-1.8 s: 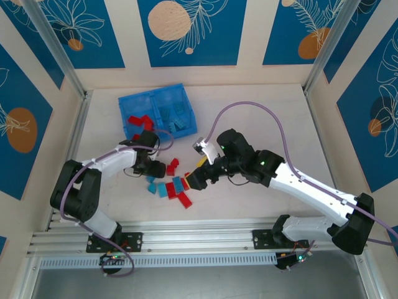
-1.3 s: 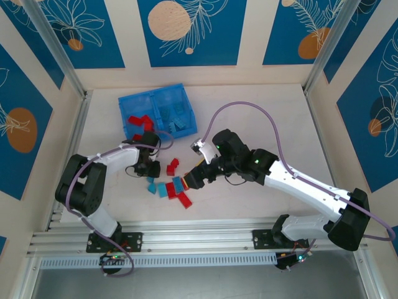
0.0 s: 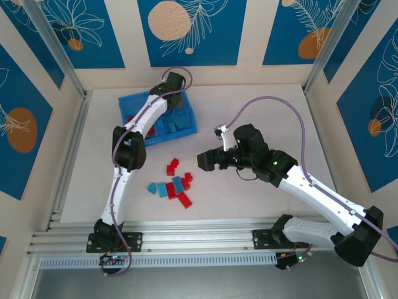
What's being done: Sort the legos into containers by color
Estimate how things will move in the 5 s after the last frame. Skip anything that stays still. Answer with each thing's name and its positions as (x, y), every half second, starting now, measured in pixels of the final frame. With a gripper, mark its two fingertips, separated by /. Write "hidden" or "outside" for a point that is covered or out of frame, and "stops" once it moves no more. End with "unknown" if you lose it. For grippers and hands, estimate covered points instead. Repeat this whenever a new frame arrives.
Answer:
chunky red lego brick: (170, 170) (170, 170) (170, 170) (170, 170) hidden hidden hidden (137, 132) stops
robot's left gripper: (169, 104)/(175, 103) (169, 97)/(177, 96) (157, 139)/(167, 139) (162, 164)/(179, 165) (168, 170)/(174, 170) (151, 137)/(158, 137) (135, 115)/(141, 114) (135, 117)/(144, 114) (118, 136)/(128, 135) (98, 164)/(111, 162) (92, 165)/(105, 162)
robot's right gripper: (197, 158)/(212, 152) (197, 158)/(212, 153) (196, 161)/(212, 157) (194, 161)/(209, 159) (195, 161)/(211, 159) (195, 161)/(211, 159) (199, 161)/(215, 159) (201, 163)/(217, 160) (161, 184)/(175, 176) (146, 190)/(157, 181) (150, 190)/(154, 185)

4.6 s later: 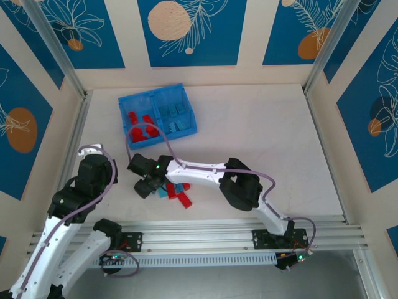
blue wedge lego brick: (152, 188) hidden hidden hidden hidden hidden hidden (173, 116) stops
robot's left gripper: (97, 165)/(109, 162) (93, 165)/(107, 162) (122, 162)/(137, 166) (133, 160)/(152, 172) (132, 159)/(152, 172) (128, 159)/(149, 169) (143, 163)/(163, 166) (162, 163)/(180, 166) (173, 159)/(178, 160) (167, 149)/(172, 150) (138, 120)/(143, 120)
robot's right gripper: (143, 190)/(154, 180) (150, 190)/(154, 184) (152, 165)/(157, 161) (171, 114)/(177, 112) (168, 110)/(176, 108) (165, 101)/(175, 99) (190, 150)/(201, 146) (198, 169)/(212, 164) (197, 167)/(212, 163) stops

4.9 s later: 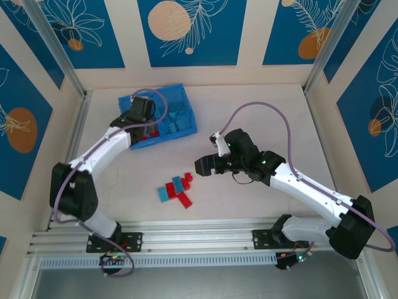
small red lego brick: (188, 177) (188, 177) (188, 177) hidden hidden hidden hidden hidden (139, 124) stops
robot's left gripper: (140, 122)/(145, 122) (137, 119)/(144, 118) (132, 117)/(142, 115) (182, 160)/(193, 168) (185, 172)/(195, 182) (186, 173)/(191, 178) (171, 145)/(177, 148) (134, 109)/(140, 108) (135, 116)/(144, 113) (141, 121)/(151, 121) (114, 158)/(138, 163)
robot's right gripper: (196, 166)/(211, 161) (196, 166)/(211, 162) (193, 164)/(208, 160) (204, 157)/(221, 155) (221, 160)/(239, 158) (221, 161)/(238, 160) (212, 163)/(227, 160) (209, 162)/(224, 159) (207, 162)/(222, 159) (190, 174)/(204, 168) (160, 191)/(170, 185)

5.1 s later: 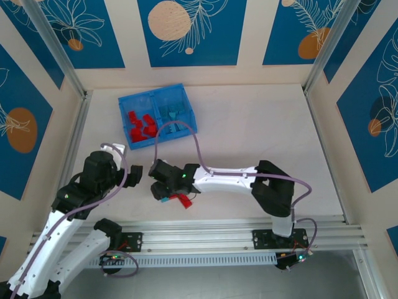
light blue rectangular lego brick: (163, 194) (163, 194) hidden hidden hidden hidden (183, 123) stops
robot's left gripper: (113, 161)/(138, 166) (109, 161)/(135, 165) (106, 161)/(132, 165) (109, 161)/(135, 165) (132, 162)/(152, 174) (130, 161)/(151, 173) (130, 161)/(151, 172) (133, 163)/(154, 171) (150, 168)/(169, 171) (154, 184)/(171, 178) (164, 193)/(177, 188)
robot's right gripper: (157, 191)/(168, 185) (158, 190)/(166, 185) (156, 197)/(165, 191) (159, 193)/(165, 189) (171, 133)/(178, 131) (166, 108)/(171, 107) (164, 104)/(174, 102) (182, 121)/(193, 117) (195, 179)/(206, 174) (189, 184)/(200, 179) (189, 182)/(200, 178)

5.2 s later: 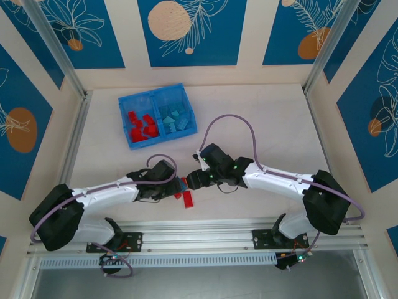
red rectangular lego brick: (175, 191) (164, 196) (164, 196) hidden hidden hidden (142, 118) stops
robot's left gripper: (165, 192)/(177, 188) (159, 194)/(166, 192) (162, 193)/(166, 192) (157, 172)/(161, 171) (138, 105)/(141, 103) (134, 104)/(144, 99) (141, 128)/(152, 128) (134, 163)/(147, 168) (131, 163)/(152, 172) stops
robot's right gripper: (189, 182)/(201, 178) (189, 184)/(200, 179) (188, 185)/(200, 180) (187, 186)/(199, 181) (187, 184)/(199, 179) (187, 183)/(199, 178) (176, 183)/(187, 176) (172, 186)/(181, 181) (171, 185)/(182, 179) (176, 190)/(188, 181) (180, 186)/(184, 183)

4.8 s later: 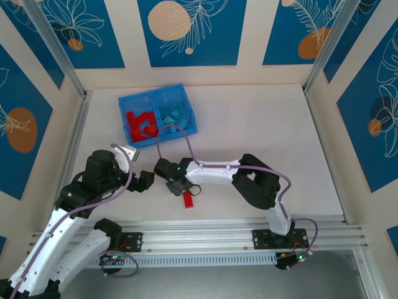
red square lego brick: hidden (192, 176) (192, 176) (192, 176) (192, 176) (192, 176) (192, 176) (192, 176) (192, 175) (191, 172) (188, 163)
robot's left gripper: (131, 163)/(152, 172) (146, 165)/(161, 181) (142, 163)/(159, 179) (141, 163)/(158, 178) (141, 162)/(159, 174) (175, 178)/(194, 187) (180, 166)/(200, 174) (191, 159)/(197, 181) (197, 167)/(193, 183) (196, 172)/(194, 178) (191, 145)/(192, 152)
robot's right gripper: (179, 187)/(184, 183) (176, 163)/(181, 160) (171, 112)/(176, 111) (169, 113)/(177, 110) (191, 130)/(204, 125) (213, 174)/(230, 168) (215, 174)/(233, 170) (216, 174)/(234, 171) (223, 176)/(242, 173) stops

